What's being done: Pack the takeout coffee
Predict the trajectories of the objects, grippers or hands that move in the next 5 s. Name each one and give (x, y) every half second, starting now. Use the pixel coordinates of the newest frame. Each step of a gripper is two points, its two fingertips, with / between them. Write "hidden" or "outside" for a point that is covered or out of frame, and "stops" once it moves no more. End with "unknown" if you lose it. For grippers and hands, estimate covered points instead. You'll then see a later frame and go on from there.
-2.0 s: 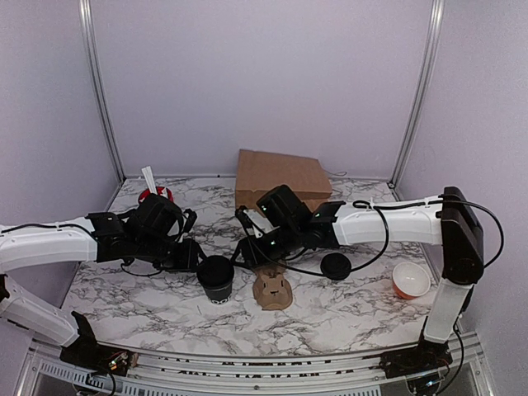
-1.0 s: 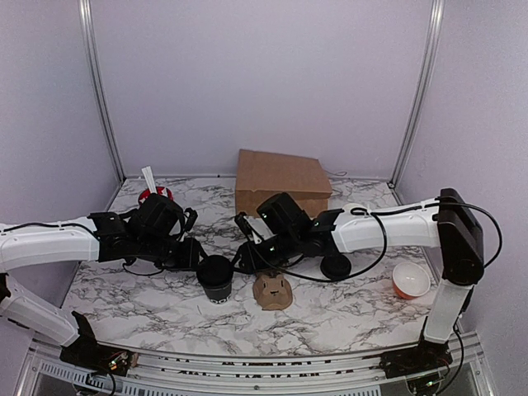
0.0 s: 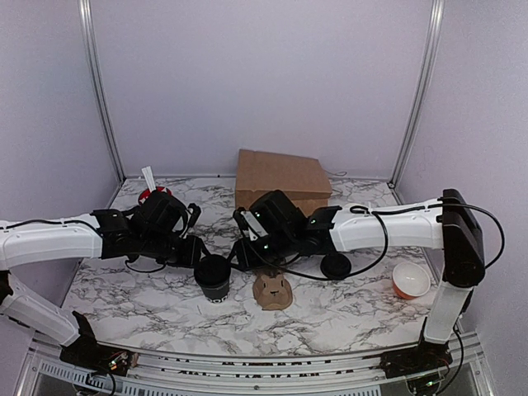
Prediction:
robot's left gripper: (200, 258)/(210, 259) (197, 248)/(211, 250) (186, 264)/(198, 263) (192, 269)/(200, 268) (198, 262)/(202, 261) (196, 260)/(202, 260) (196, 265)/(202, 266) (198, 265)/(203, 266) (201, 264)/(203, 265) (201, 258)/(209, 260) (193, 261)/(207, 263)
robot's right gripper: (227, 264)/(238, 262) (227, 261)/(238, 260) (234, 254)/(244, 252) (232, 252)/(242, 250) (234, 254)/(243, 252) (235, 256)/(245, 253) (235, 256)/(245, 254) (237, 256)/(247, 254) (238, 256)/(248, 254) (242, 259)/(251, 257) (237, 263)/(247, 261)

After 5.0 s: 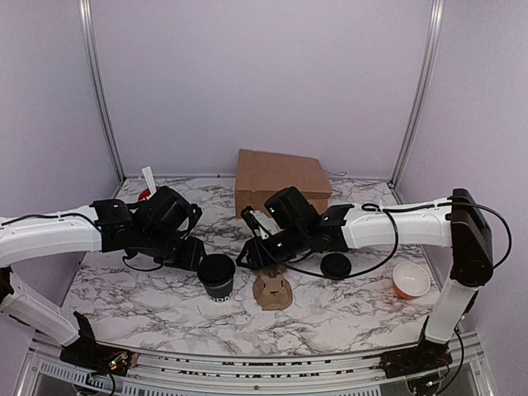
robot's right gripper: (237, 263)/(247, 261) (232, 263)/(242, 261) (230, 265)/(239, 263) (230, 267)/(239, 265) (231, 268)/(239, 266) (231, 269)/(240, 267) (232, 272)/(240, 269) (230, 272)/(239, 270) (229, 272)/(237, 270) (227, 267)/(238, 264) (226, 261)/(235, 259)

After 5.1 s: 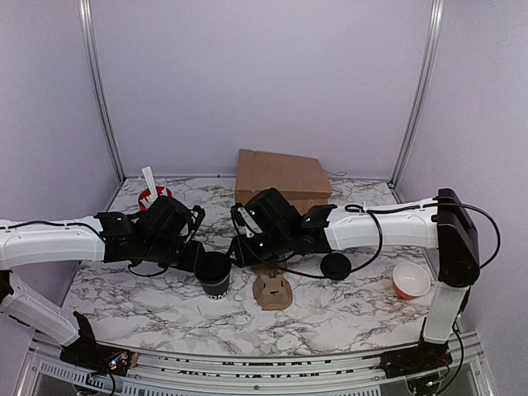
black lidded coffee cup: (214, 274) (226, 275) stops
robot's left gripper: (202, 260)/(208, 261) (214, 260)/(220, 262) stops
robot's right gripper: (226, 258)/(236, 257) (235, 255)/(242, 255) (242, 255)/(247, 255) (242, 259)/(245, 258) (243, 261)/(244, 261) (243, 265)/(243, 265) (241, 263)/(242, 263) (243, 256)/(248, 255) (245, 238)/(245, 238) (241, 266)/(241, 266) (234, 244)/(235, 244)

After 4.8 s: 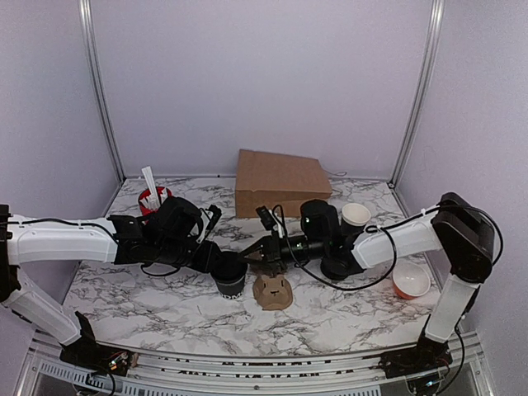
black lidded coffee cup: (229, 274) (229, 274) (229, 274) (229, 274) (229, 274) (228, 274) (228, 273) (229, 271) (227, 266) (225, 262) (228, 260)
robot's left gripper: (218, 259)/(224, 261) (218, 259)/(224, 260) (218, 259)/(224, 260) (218, 259)/(224, 260) (218, 258)/(224, 260) (214, 253)/(224, 256) (203, 256)/(213, 259) (208, 270)/(214, 271) (211, 264)/(216, 265) (206, 261)/(211, 262) (199, 256)/(204, 257)
robot's right gripper: (239, 257)/(239, 257) (235, 258)/(236, 258) (246, 242)/(246, 242) (239, 258)/(239, 258) (239, 259)/(239, 259) (246, 242)/(251, 243) (246, 249)/(253, 248) (245, 253)/(253, 251) (244, 258)/(251, 255) (241, 257)/(249, 255) (249, 250)/(257, 248)

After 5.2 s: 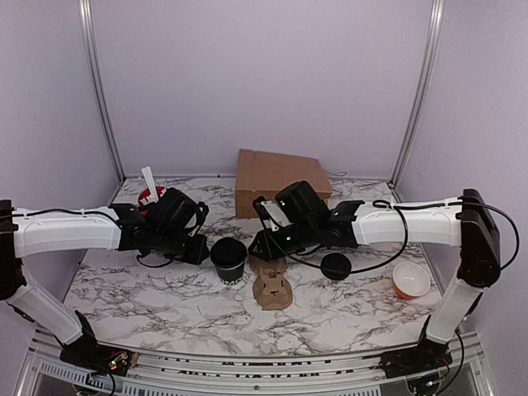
black lidded coffee cup: (229, 260) (230, 260) (229, 260) (224, 262) (218, 264) (216, 265) stops
robot's left gripper: (202, 253)/(208, 254) (199, 243)/(207, 245) (206, 240)/(221, 241) (205, 245)/(219, 247) (201, 246)/(215, 249) stops
robot's right gripper: (250, 251)/(258, 249) (256, 242)/(264, 241) (251, 242)/(259, 241) (239, 255)/(247, 253) (235, 260)/(243, 258) (231, 249)/(238, 249) (232, 255)/(238, 255) (232, 258)/(238, 257) (232, 261)/(238, 260) (234, 266)/(239, 264) (231, 265)/(236, 264)

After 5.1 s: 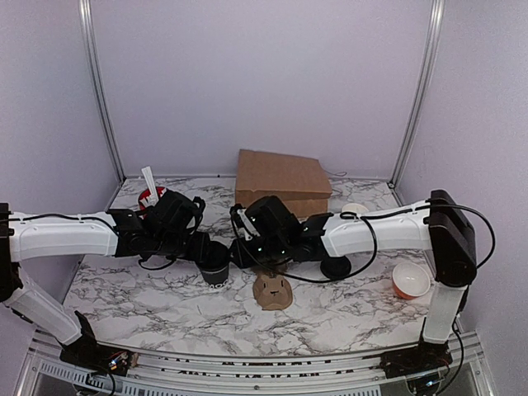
robot's right gripper: (231, 265)/(236, 264) (229, 262)/(235, 261) (233, 259)/(238, 259) (238, 256)/(242, 256) (223, 250)/(223, 250) (226, 259)/(226, 259) (241, 265)/(245, 265) (238, 271)/(244, 271) (237, 270)/(243, 270) stops

